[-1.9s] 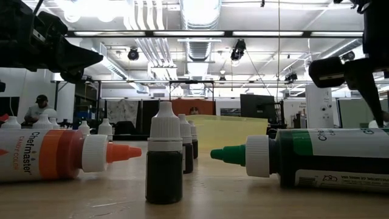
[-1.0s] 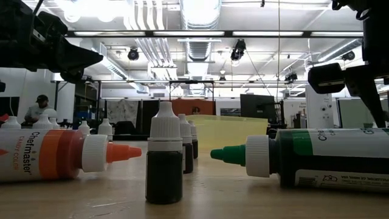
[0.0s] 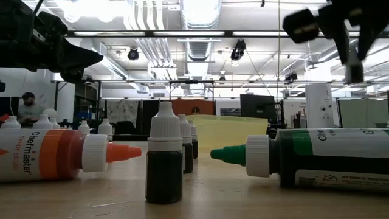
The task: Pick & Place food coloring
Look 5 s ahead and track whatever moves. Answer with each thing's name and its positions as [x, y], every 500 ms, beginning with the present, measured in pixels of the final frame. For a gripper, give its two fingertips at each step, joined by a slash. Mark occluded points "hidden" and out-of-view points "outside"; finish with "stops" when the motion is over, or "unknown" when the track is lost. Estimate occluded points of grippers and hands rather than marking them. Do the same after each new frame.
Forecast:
small dark dropper bottle with white cap: [354, 66] [316, 56] [279, 67] [254, 69] [244, 69] [236, 75] [231, 93] [231, 106] hidden hidden hidden
robot's right gripper: [358, 61]/[350, 62] [316, 43]/[310, 45] [275, 62]/[272, 63] [250, 65]/[250, 67] [243, 66]/[243, 67] [230, 71]/[231, 72] [228, 90]/[229, 91] [227, 113]/[228, 114] [222, 124]/[223, 124] [226, 132]/[227, 132] [226, 133]/[228, 133]

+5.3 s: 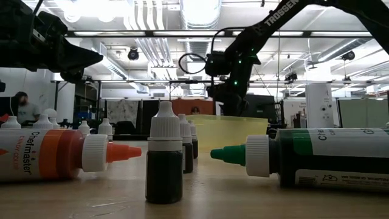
robot's right gripper: [225, 130]/[227, 130] [229, 106]/[232, 107] [236, 82]/[238, 85] [245, 85]/[246, 88] [252, 76]/[252, 81] [294, 66]/[288, 74] [384, 31]/[360, 47] outside outside outside outside

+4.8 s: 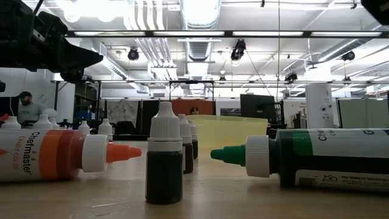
small dark dropper bottle with white cap: hidden hidden hidden hidden hidden hidden hidden hidden hidden [315, 61] [288, 73]
robot's right gripper: outside outside outside outside outside outside outside outside outside [367, 63]/[359, 67] [288, 69]/[285, 71]

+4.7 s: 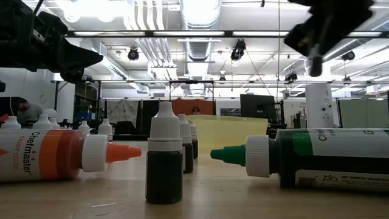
small dark dropper bottle with white cap: [315, 61] [270, 80] [228, 94] [223, 96] [227, 102] [228, 107] [222, 111] [222, 111] [221, 111] hidden hidden
robot's right gripper: [319, 56]/[314, 59] [275, 84]/[273, 86] [227, 90]/[227, 91] [221, 91]/[221, 92] [226, 99]/[226, 100] [229, 105]/[228, 105] [221, 110]/[220, 110] [220, 113]/[219, 113] [218, 107]/[217, 108] [214, 112]/[214, 113] [220, 117]/[221, 117]

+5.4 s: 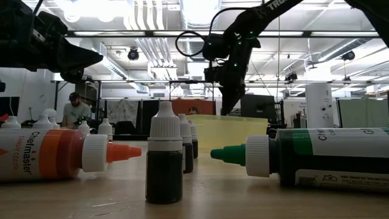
robot's right gripper: [223, 115]/[224, 116] [232, 121]/[233, 121] [236, 126]/[238, 126] [237, 128]/[239, 128] [236, 130]/[238, 130] [237, 131]/[238, 131] [236, 130]/[239, 130] [240, 109]/[243, 110] [252, 90]/[255, 93] [259, 88]/[262, 92] [252, 74]/[252, 80]

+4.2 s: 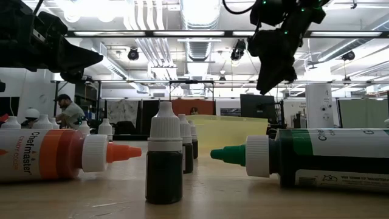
robot's right gripper: [258, 90]/[260, 94] [253, 82]/[255, 87] [253, 63]/[251, 71] [269, 43]/[261, 53] [259, 31]/[251, 44] [236, 17]/[229, 30] outside/[222, 6] outside/[215, 4] [217, 18]/[211, 27] [210, 44]/[199, 56] [200, 59]/[188, 70]

